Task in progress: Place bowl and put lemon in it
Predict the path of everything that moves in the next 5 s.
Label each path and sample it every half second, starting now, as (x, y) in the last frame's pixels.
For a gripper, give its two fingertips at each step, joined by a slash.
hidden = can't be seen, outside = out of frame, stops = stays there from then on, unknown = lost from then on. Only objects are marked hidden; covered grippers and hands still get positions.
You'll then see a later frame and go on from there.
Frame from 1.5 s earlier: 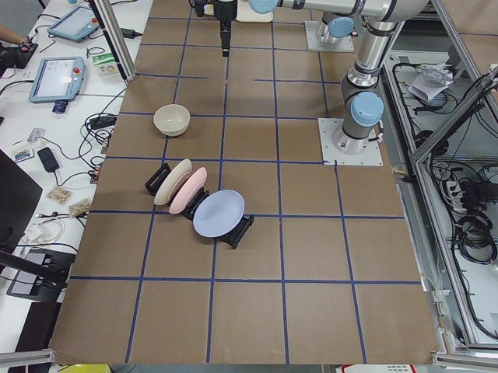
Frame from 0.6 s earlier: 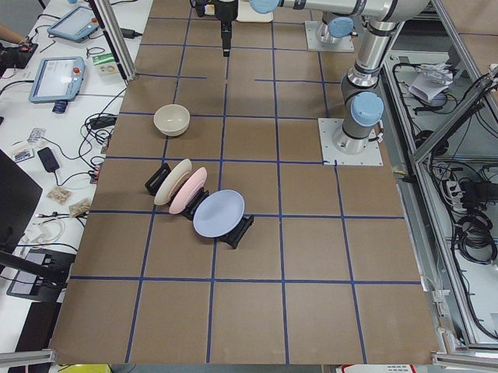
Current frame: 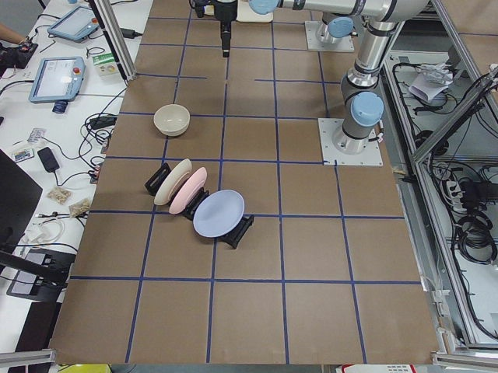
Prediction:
robot's left gripper: (226, 57)/(226, 42) (226, 58)/(226, 42) (225, 58)/(225, 43) (225, 58)/(225, 43) (225, 58)/(225, 43) (225, 59)/(225, 43) (225, 59)/(225, 43) (222, 61)/(222, 45) (192, 96)/(193, 80) (174, 125)/(176, 108) (170, 139)/(172, 123)
robot's right gripper: outside outside outside outside outside outside outside outside outside outside (213, 0)/outside

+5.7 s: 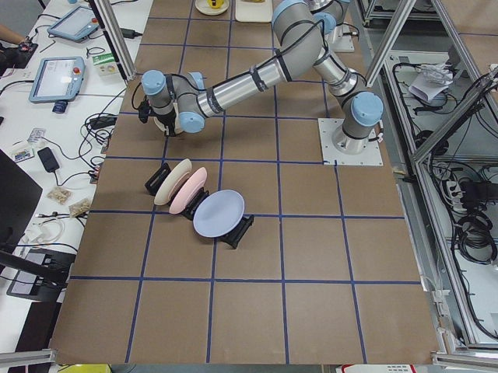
cream bowl: (172, 120) (185, 100) (199, 80) (214, 69) (223, 68) stops
yellow lemon: (215, 2) hidden hidden hidden hidden hidden hidden hidden (223, 66) (223, 71) (223, 74)
robot's left gripper: (174, 137)/(174, 131) (174, 130)/(174, 130) (195, 99)/(195, 99) (218, 78)/(218, 78) (226, 80)/(226, 80) (224, 83)/(224, 81) (221, 80)/(220, 66) (222, 65)/(222, 51) (225, 58)/(225, 44) (232, 61)/(230, 46) (232, 62)/(231, 47)
robot's right gripper: (214, 5)/outside (214, 4)/outside outside outside (214, 1)/outside (217, 16)/(219, 9) (220, 28)/(222, 21) (220, 52)/(222, 44) (220, 69)/(222, 62) (220, 72)/(223, 63) (218, 63)/(221, 53)

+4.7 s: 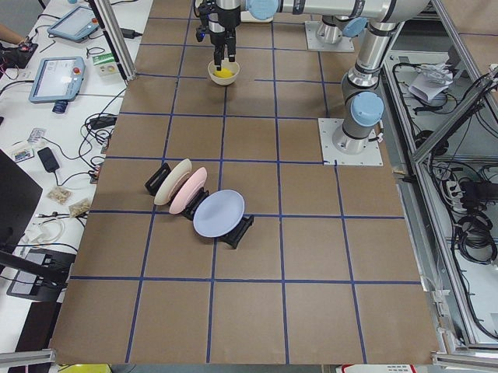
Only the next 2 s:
robot's right gripper: (220, 71)/(222, 62) (218, 50)/(221, 39) (221, 14)/(225, 4) outside outside

